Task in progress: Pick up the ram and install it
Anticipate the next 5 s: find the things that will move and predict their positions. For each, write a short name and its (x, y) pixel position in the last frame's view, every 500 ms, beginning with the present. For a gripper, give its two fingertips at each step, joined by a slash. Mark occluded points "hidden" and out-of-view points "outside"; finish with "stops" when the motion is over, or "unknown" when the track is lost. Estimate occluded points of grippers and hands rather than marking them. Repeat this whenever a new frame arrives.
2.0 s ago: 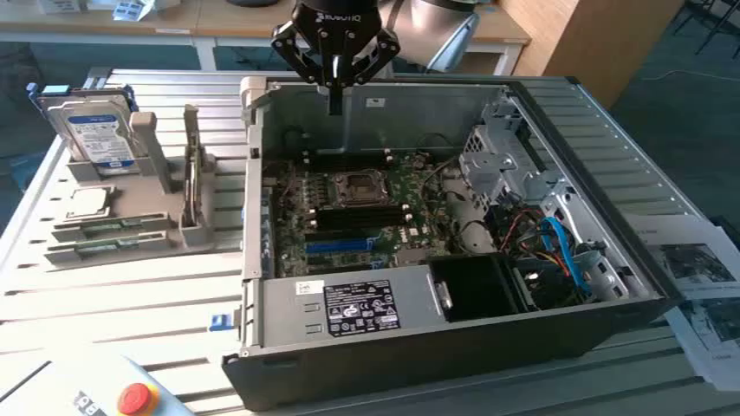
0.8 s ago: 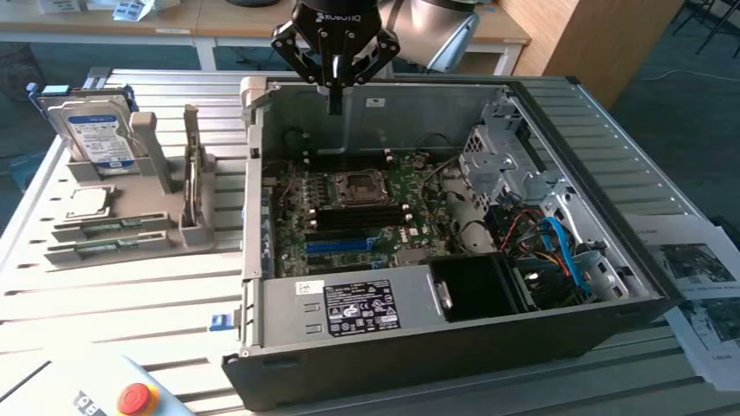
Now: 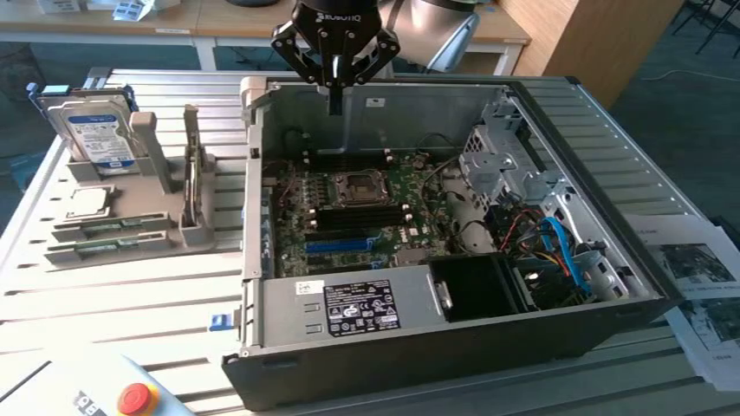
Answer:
gripper: (333, 112)/(333, 112) (333, 112)/(333, 112) (330, 112)/(330, 112) (323, 112)/(323, 112) (315, 112)/(314, 112) (303, 113)/(303, 113) (290, 113)/(290, 113) (277, 113)/(277, 113) (262, 113)/(261, 113) (246, 113)/(246, 113) (232, 114)/(232, 114)

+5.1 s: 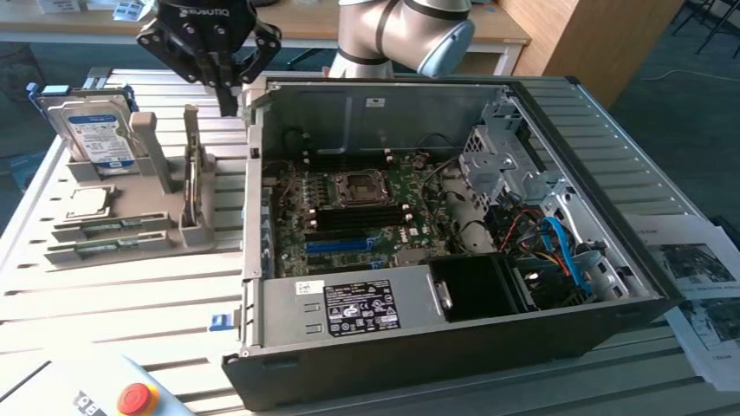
gripper: (229, 114)/(229, 114) (215, 114)/(215, 114) (201, 114)/(201, 114) (187, 115)/(186, 115) (172, 115)/(172, 115) (157, 115)/(157, 115) (140, 116)/(140, 116) (124, 116)/(123, 116) (107, 117)/(107, 116) (93, 117)/(93, 117) (81, 117)/(81, 117)

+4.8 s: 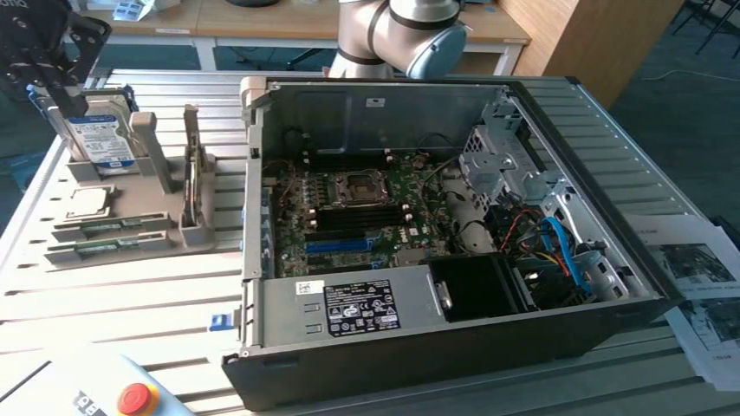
gripper: (85, 117)/(85, 117) (81, 117)/(81, 117) (78, 117)/(78, 117) (70, 117)/(70, 117) (70, 117)/(70, 117) (70, 117)/(70, 117) (71, 116)/(70, 116) (73, 113)/(72, 113) (76, 106)/(76, 106) (79, 102)/(78, 102) (81, 98)/(80, 98)

